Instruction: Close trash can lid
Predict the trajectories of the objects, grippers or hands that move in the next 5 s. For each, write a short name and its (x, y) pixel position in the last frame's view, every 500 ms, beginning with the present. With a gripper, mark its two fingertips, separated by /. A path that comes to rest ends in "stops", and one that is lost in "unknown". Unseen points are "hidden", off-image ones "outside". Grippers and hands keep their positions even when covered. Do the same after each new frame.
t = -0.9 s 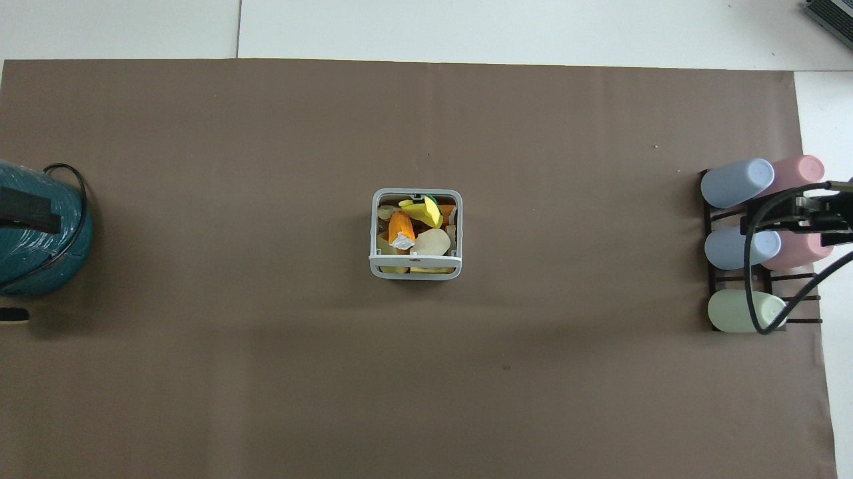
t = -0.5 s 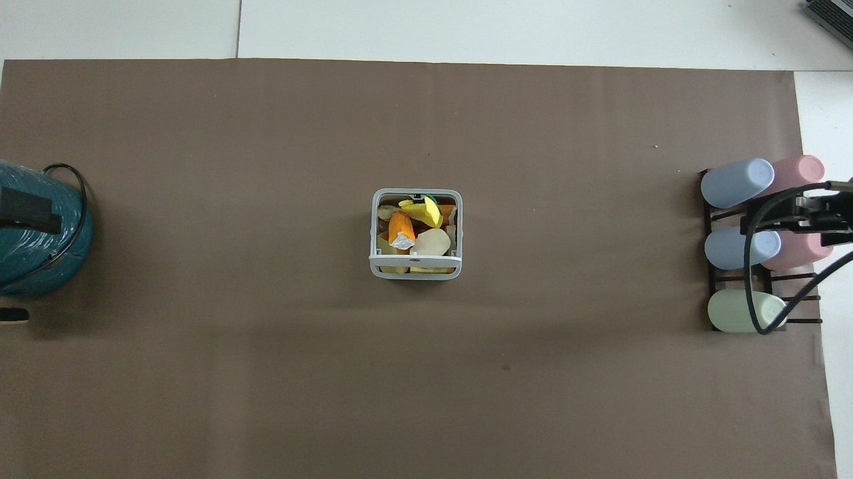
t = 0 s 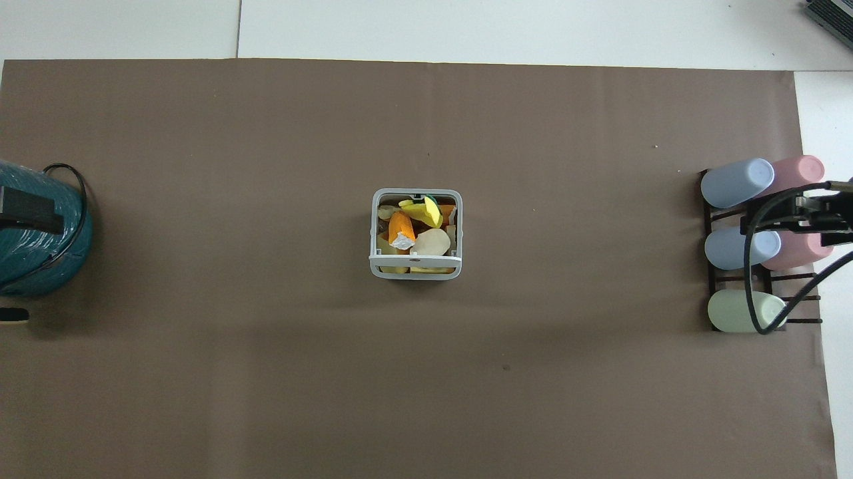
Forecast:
white trash can lid: (416, 263) (416, 263) (416, 263) (416, 263) (416, 263) (416, 263) (416, 248) (416, 236) stops
left gripper: (63, 221)/(61, 228) (78, 222)/(77, 229) (147, 225)/(146, 232) (241, 246)/(240, 254) (378, 292)/(376, 298) (435, 297)/(432, 302) (435, 252)/(432, 258) (434, 210)/(432, 216) (439, 196)/(436, 201) stops

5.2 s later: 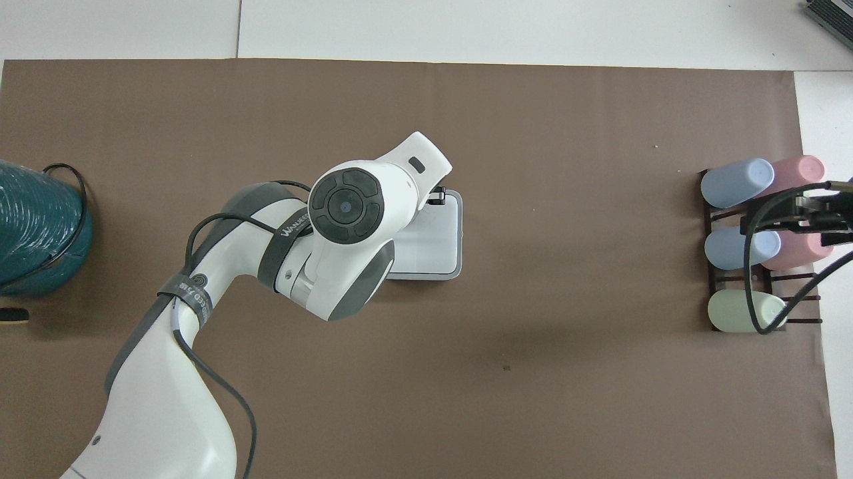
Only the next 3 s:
left gripper: (440, 196)/(437, 201) (434, 209)/(433, 214) (381, 211)/(381, 217) (314, 196)/(314, 203) (215, 185)/(215, 192) (108, 181)/(108, 189) (57, 185)/(57, 193)

